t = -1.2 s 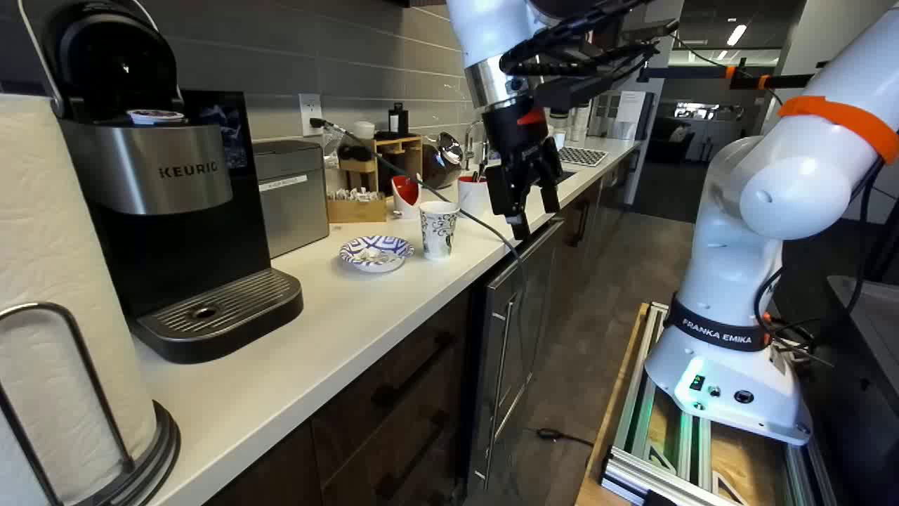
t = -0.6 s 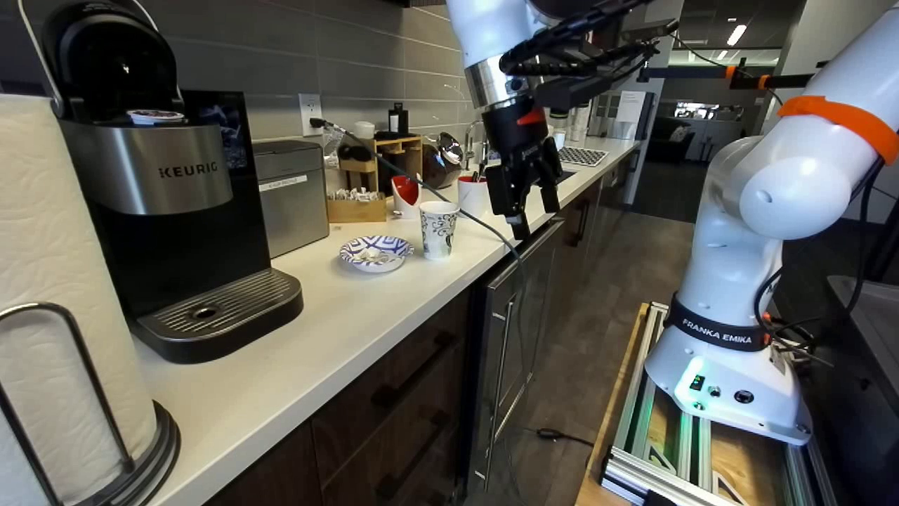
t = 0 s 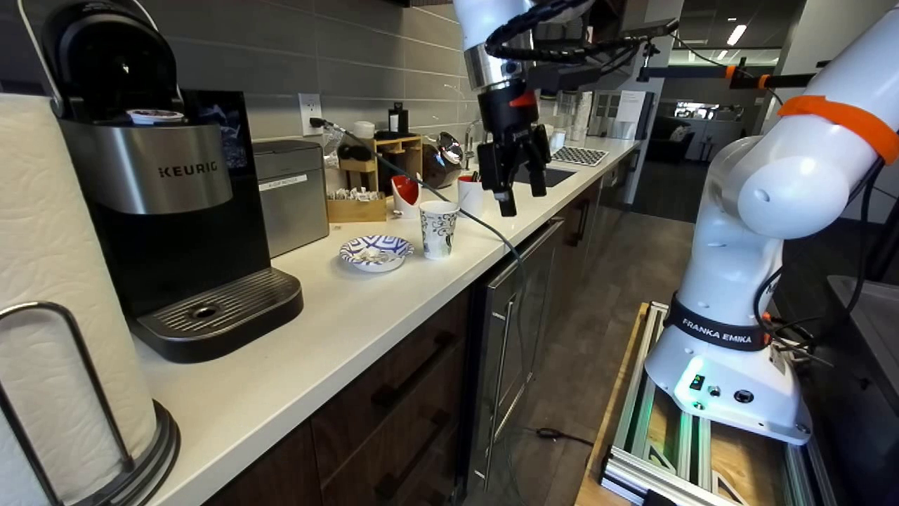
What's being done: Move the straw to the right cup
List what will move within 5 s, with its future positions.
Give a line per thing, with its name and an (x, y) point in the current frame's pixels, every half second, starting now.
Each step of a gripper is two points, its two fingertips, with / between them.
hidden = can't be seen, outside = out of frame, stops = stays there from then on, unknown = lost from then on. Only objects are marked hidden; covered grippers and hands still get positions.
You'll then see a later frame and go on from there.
white wrapped straw: (445, 224) (445, 224) (445, 224) (445, 224) (445, 224) (445, 224) (445, 224) (445, 224) (447, 219) (458, 187) (473, 161)
gripper: (538, 197)/(511, 216) (514, 148)/(501, 157) (508, 143)/(498, 151) (487, 139)/(487, 160) (477, 145)/(480, 167) (465, 163)/(468, 183) (465, 177)/(465, 194) (468, 188)/(469, 197) (471, 194)/(471, 194) (486, 160)/(486, 160) (512, 113)/(512, 113)

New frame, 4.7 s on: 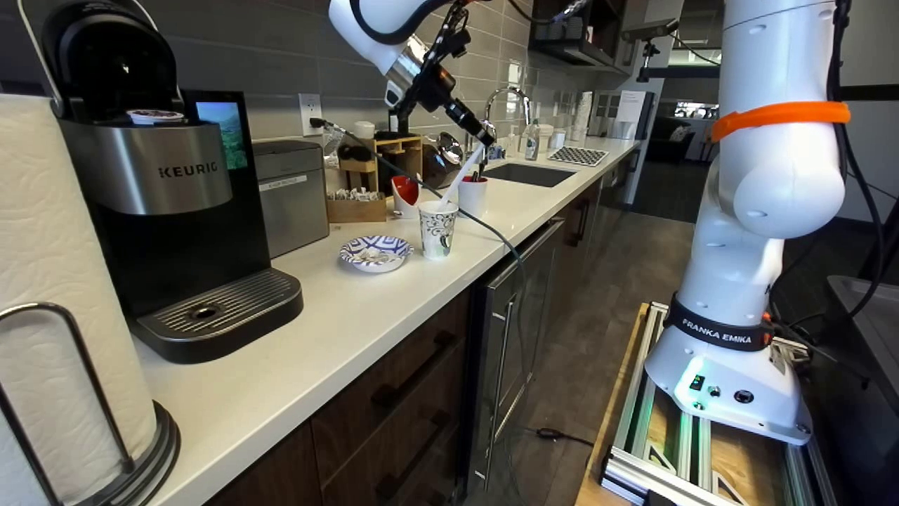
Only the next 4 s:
white wrapped straw: (462, 173) (478, 155) (494, 137) (500, 122) (486, 126) (477, 144) (476, 169) (476, 186) (476, 186)
gripper: (491, 143)/(491, 143) (525, 102)/(525, 102) (538, 103)/(538, 103) (521, 81)/(521, 81) (494, 96)/(494, 96) (489, 114)/(489, 114) (487, 123)/(492, 123) (495, 112)/(510, 110) (529, 110)/(548, 98)

